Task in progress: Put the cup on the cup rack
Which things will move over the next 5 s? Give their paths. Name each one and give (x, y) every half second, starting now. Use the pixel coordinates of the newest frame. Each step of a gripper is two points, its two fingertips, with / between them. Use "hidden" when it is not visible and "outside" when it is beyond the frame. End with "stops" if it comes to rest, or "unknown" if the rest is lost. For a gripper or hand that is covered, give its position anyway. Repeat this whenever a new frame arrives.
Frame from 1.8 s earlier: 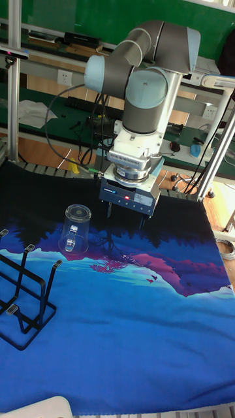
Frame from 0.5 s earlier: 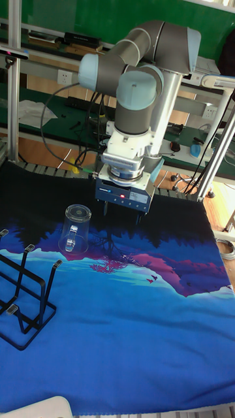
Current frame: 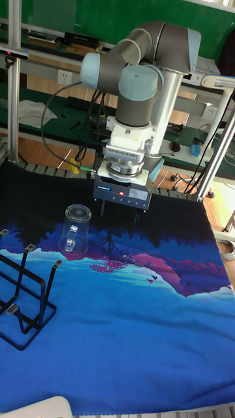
robot gripper: (102, 216)/(134, 224) (106, 219)/(140, 224) (111, 221)/(145, 225) (115, 223)/(150, 225) (116, 225)/(154, 225) (116, 226)/(155, 225) (111, 224)/(147, 226) (108, 222)/(140, 226) (108, 218)/(139, 222) (108, 217)/(140, 221) (110, 217)/(141, 222)

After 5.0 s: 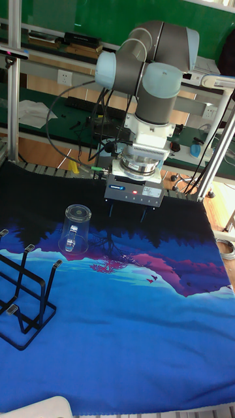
robot gripper: (110, 217)/(141, 222) (105, 216)/(137, 224) (103, 215)/(135, 224) (103, 214)/(135, 223) (103, 213)/(134, 222) (106, 210)/(136, 218) (109, 205)/(139, 212) (106, 202)/(135, 210) (102, 200)/(131, 208) (95, 198)/(123, 207) (81, 199)/(109, 209)

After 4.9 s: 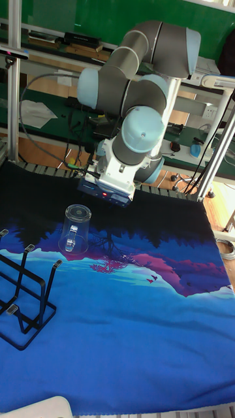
clear glass mug: (75, 230) (75, 230) (76, 230) (78, 231) (80, 232) (80, 232) (80, 232) (81, 232) (82, 233) stops
robot gripper: (84, 197)/(111, 208) (72, 205)/(99, 215) (69, 208)/(97, 217) (72, 208)/(101, 216) (75, 209)/(105, 215) (62, 206)/(91, 214) (49, 203)/(78, 212) (50, 206)/(79, 215) (50, 209)/(81, 217) (64, 212)/(95, 218) (81, 216)/(113, 219)

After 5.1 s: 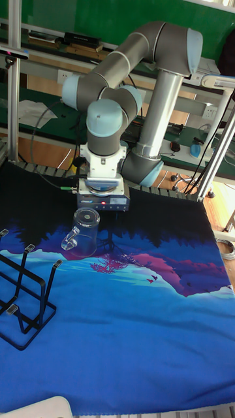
robot gripper: (84, 217)/(116, 219) (90, 223)/(121, 226) (95, 229)/(126, 233) (99, 233)/(129, 238) (105, 225)/(135, 230) (111, 217)/(141, 222) (115, 212)/(145, 217) (113, 210)/(143, 214) (111, 208)/(142, 212) (111, 207)/(133, 210) (110, 206)/(122, 208)

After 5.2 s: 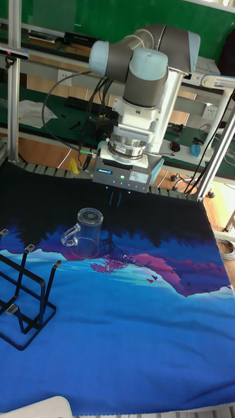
robot gripper: (110, 205)/(118, 207) (106, 206)/(111, 207) (103, 208)/(110, 209) (97, 210)/(113, 212) (85, 212)/(112, 215) (79, 215)/(110, 218) (76, 218)/(108, 221) (74, 221)/(106, 224) (76, 221)/(107, 223) (76, 221)/(108, 222) (76, 221)/(105, 224)

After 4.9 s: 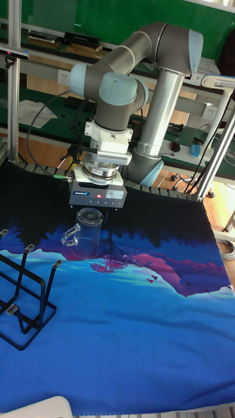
clear glass mug: (86, 234) (87, 234) (90, 231) (92, 229) (98, 220) (100, 219) (103, 217) (105, 216) (107, 217) (108, 218) (110, 219)
robot gripper: (75, 221)/(105, 224) (78, 221)/(105, 224) (81, 218)/(108, 222) (83, 216)/(110, 219) (91, 206)/(117, 212) (94, 204)/(120, 210) (97, 203)/(122, 208) (100, 201)/(125, 206) (102, 202)/(127, 207) (103, 203)/(128, 208) (104, 204)/(130, 209)

